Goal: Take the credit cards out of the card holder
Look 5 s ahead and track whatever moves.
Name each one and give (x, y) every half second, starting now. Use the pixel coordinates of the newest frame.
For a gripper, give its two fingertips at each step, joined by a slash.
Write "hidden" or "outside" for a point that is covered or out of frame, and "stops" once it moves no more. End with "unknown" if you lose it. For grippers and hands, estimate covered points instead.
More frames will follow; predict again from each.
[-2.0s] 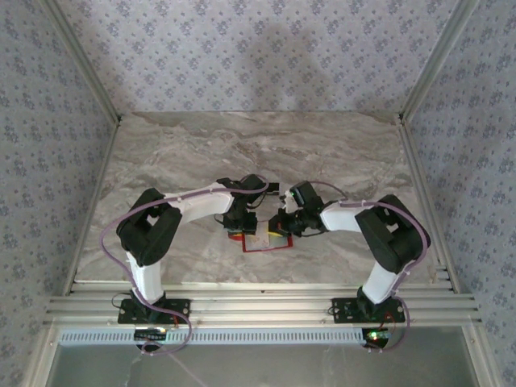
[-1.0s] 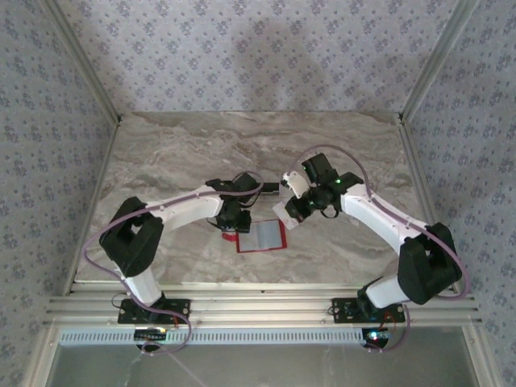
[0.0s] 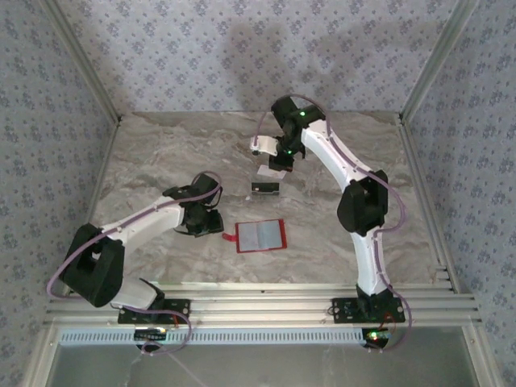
robot's left gripper: (209, 232)/(218, 229) (208, 232)/(217, 229) (207, 232)/(216, 230) (206, 234)/(216, 232) (206, 234)/(216, 232) (206, 234)/(215, 232) (216, 223)/(226, 221) (222, 219)/(230, 217) (204, 222)/(212, 219) stops
robot's right gripper: (272, 168)/(272, 167) (269, 167)/(269, 166) (267, 169)/(267, 169) (264, 177)/(264, 177) (262, 178)/(262, 175) (262, 170)/(262, 164) (269, 167)/(273, 160) (264, 200)/(270, 199) (243, 231)/(250, 231) (235, 237)/(244, 237) (241, 237)/(250, 237)

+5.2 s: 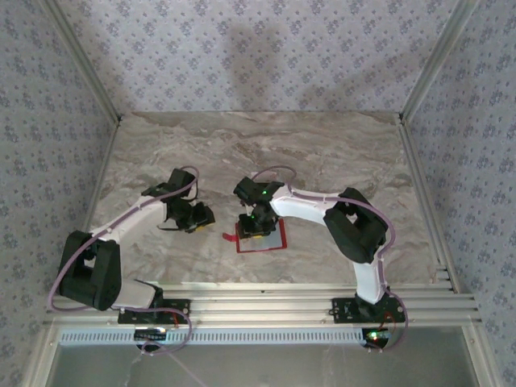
robot's left gripper: (204, 226)/(212, 223) (213, 222)/(221, 219) (219, 218)/(227, 215) (236, 226)/(244, 225) (241, 235)/(249, 234) (239, 237)/(245, 236) stops
robot's right gripper: (245, 237)/(255, 236) (255, 236)/(267, 233) (265, 233)/(277, 230) (280, 238)/(292, 236) (281, 238)/(292, 237) (271, 232)/(278, 233) (260, 231)/(264, 232) (261, 234)/(264, 235) stops

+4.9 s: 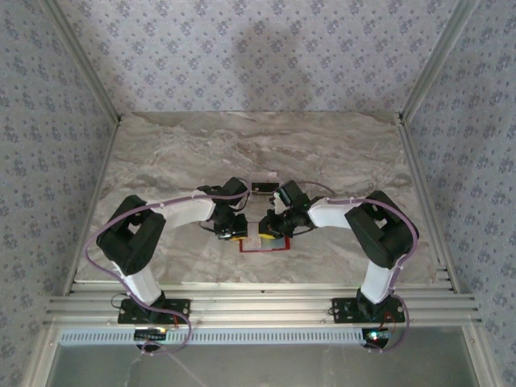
pale pink card: (252, 236) (253, 236) (257, 235) (255, 234) (262, 234) (272, 233) (276, 218) (284, 198) (278, 176) (271, 172) (268, 175)
robot's left gripper: (239, 238)/(243, 237) (239, 238)/(243, 237) (238, 238)/(243, 237) (238, 238)/(243, 237) (238, 238)/(242, 237) (238, 238)/(242, 237) (237, 235)/(243, 234) (236, 230)/(244, 229) (225, 232)/(233, 230) (218, 232)/(227, 229) (215, 234)/(224, 231)
robot's right gripper: (258, 234)/(260, 235) (261, 232)/(262, 232) (262, 231)/(265, 232) (258, 229)/(260, 229) (266, 229)/(266, 229) (276, 229)/(276, 229) (280, 217)/(280, 216) (289, 198)/(289, 197) (280, 171)/(280, 171) (271, 167)/(271, 167) (268, 173)/(268, 172)

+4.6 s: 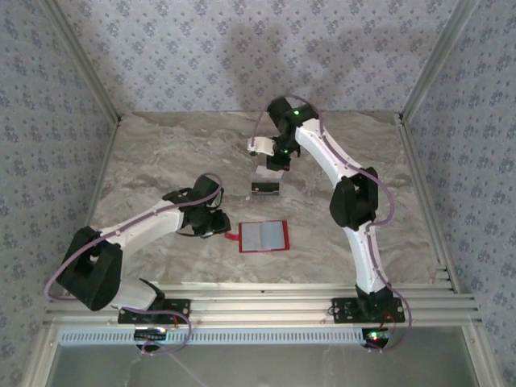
robot's left gripper: (218, 232)/(226, 229) (215, 234)/(223, 231) (214, 235)/(223, 232) (214, 235)/(223, 232) (214, 229)/(222, 226) (208, 217)/(216, 214) stops
robot's right gripper: (270, 168)/(270, 168) (267, 175)/(267, 174) (263, 180)/(263, 177) (265, 174)/(265, 167) (270, 173)/(274, 167) (268, 203)/(274, 203) (248, 231)/(256, 231) (237, 233)/(245, 233) (238, 238)/(247, 238) (249, 239)/(258, 238) (259, 237)/(270, 234)

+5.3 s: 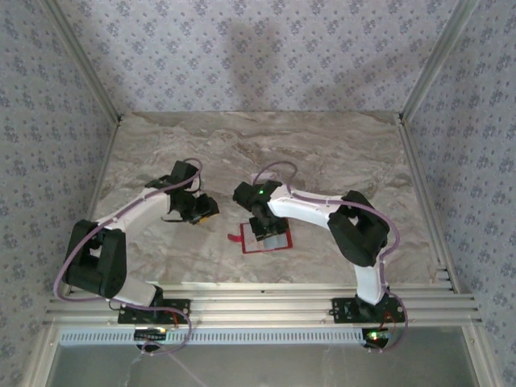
robot's left gripper: (208, 217)/(216, 213) (224, 211)/(233, 209) (242, 230)/(249, 228) (241, 236)/(246, 235) stops
robot's right gripper: (264, 237)/(276, 233) (278, 233)/(290, 231) (280, 234)/(291, 233) (262, 231)/(266, 231) (258, 234)/(262, 234) (259, 233)/(265, 234) stops

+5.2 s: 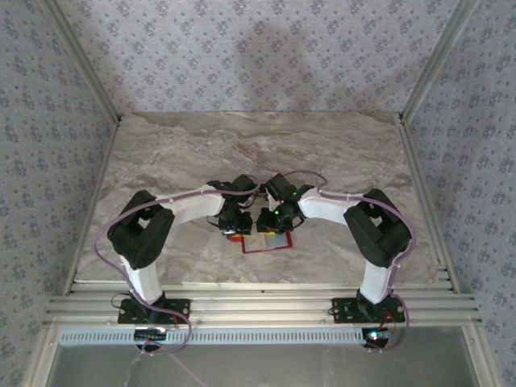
pale pink card: (256, 236) (256, 236) (256, 236) (258, 236) (261, 235) (272, 234) (278, 223) (278, 197) (274, 180) (269, 175) (268, 178)
robot's left gripper: (240, 235)/(245, 235) (240, 235)/(245, 235) (240, 235)/(245, 235) (240, 235)/(244, 235) (239, 235)/(244, 235) (238, 234)/(242, 234) (230, 230)/(236, 231) (221, 218)/(229, 217) (207, 223)/(215, 221) (202, 223)/(210, 221) (201, 224)/(209, 222)
robot's right gripper: (260, 231)/(265, 232) (260, 232)/(266, 232) (260, 232)/(264, 233) (260, 232)/(261, 232) (268, 230)/(268, 230) (279, 230)/(279, 230) (282, 219)/(282, 219) (280, 192)/(280, 192) (274, 177)/(274, 177) (266, 171)/(266, 170) (266, 177)/(266, 176)

